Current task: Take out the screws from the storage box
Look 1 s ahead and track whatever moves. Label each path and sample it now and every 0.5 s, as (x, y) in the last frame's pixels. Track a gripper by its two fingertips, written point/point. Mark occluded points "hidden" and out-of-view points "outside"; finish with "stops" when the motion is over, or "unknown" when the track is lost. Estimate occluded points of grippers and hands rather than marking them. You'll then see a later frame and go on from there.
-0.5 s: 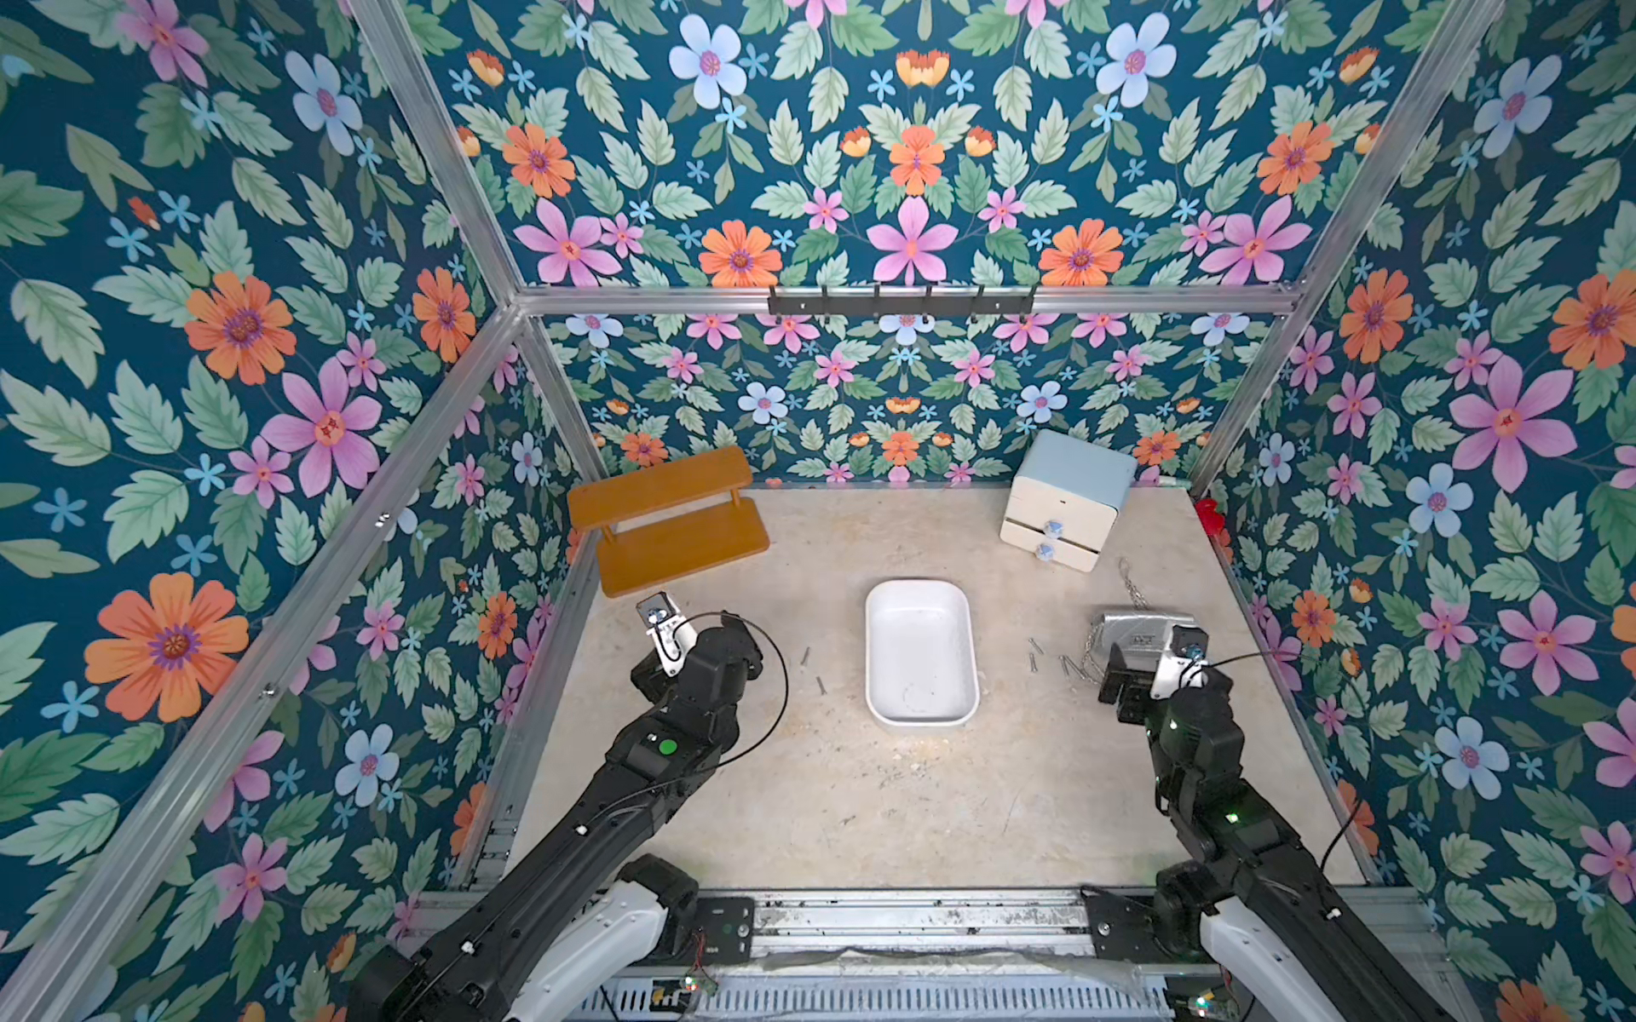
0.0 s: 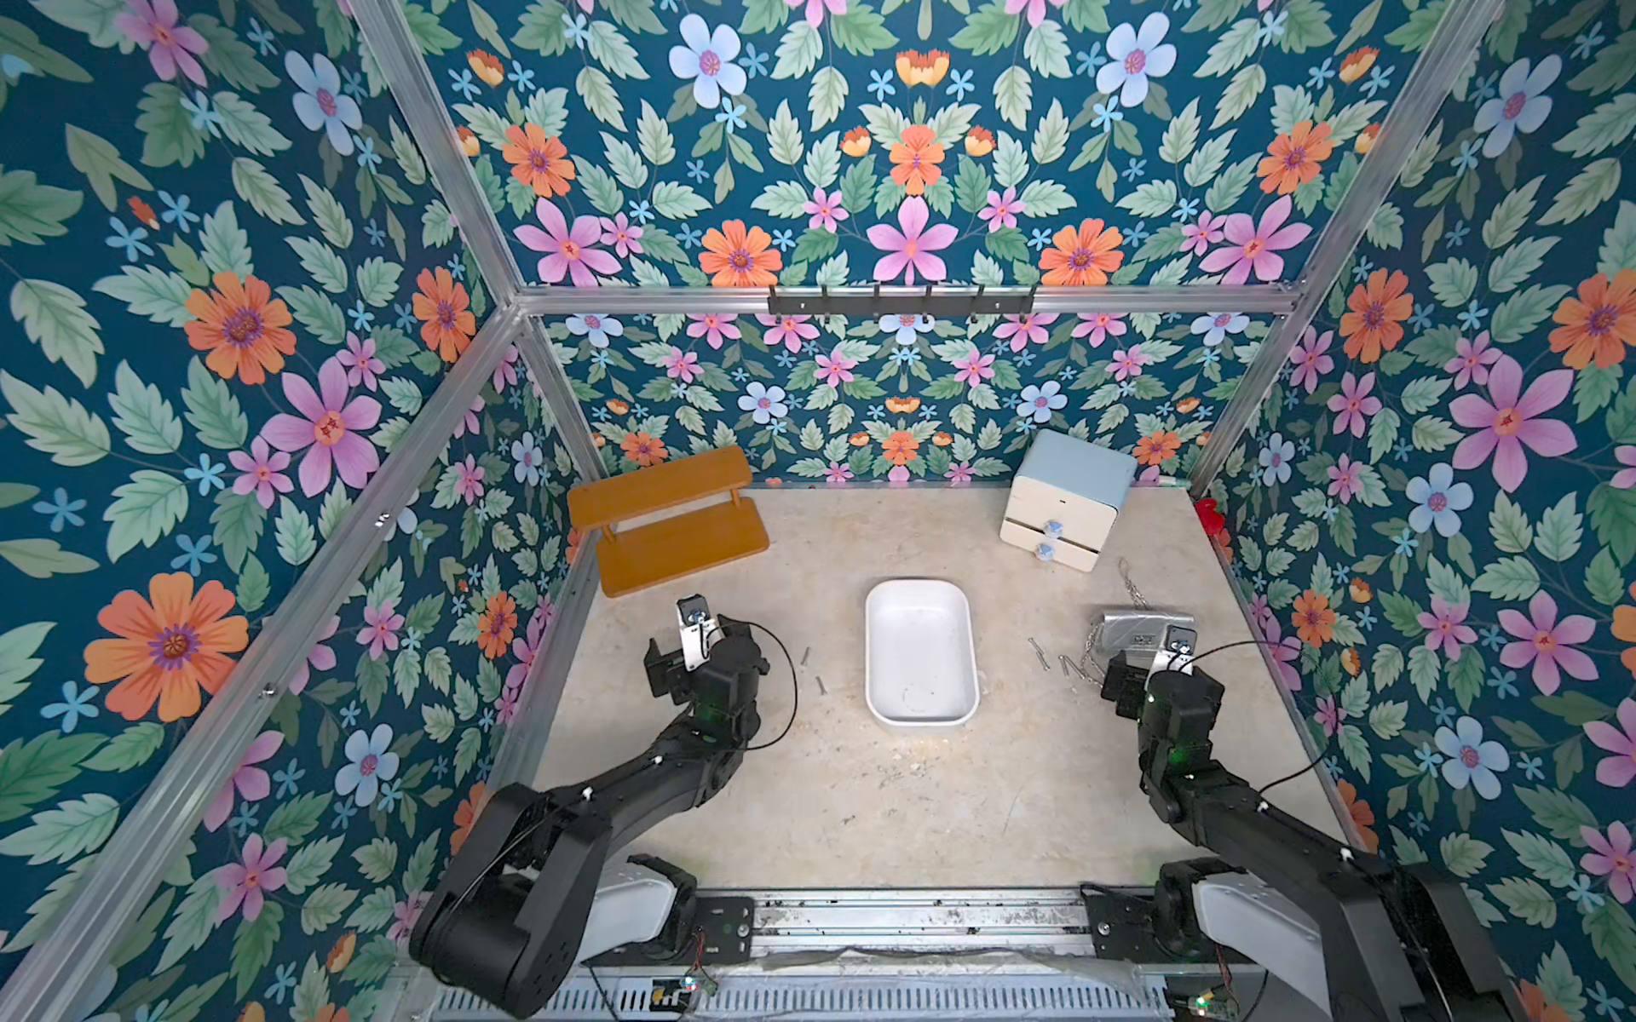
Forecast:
left gripper: (652, 641)/(723, 618) (642, 588)/(713, 575) (652, 626)/(721, 618)

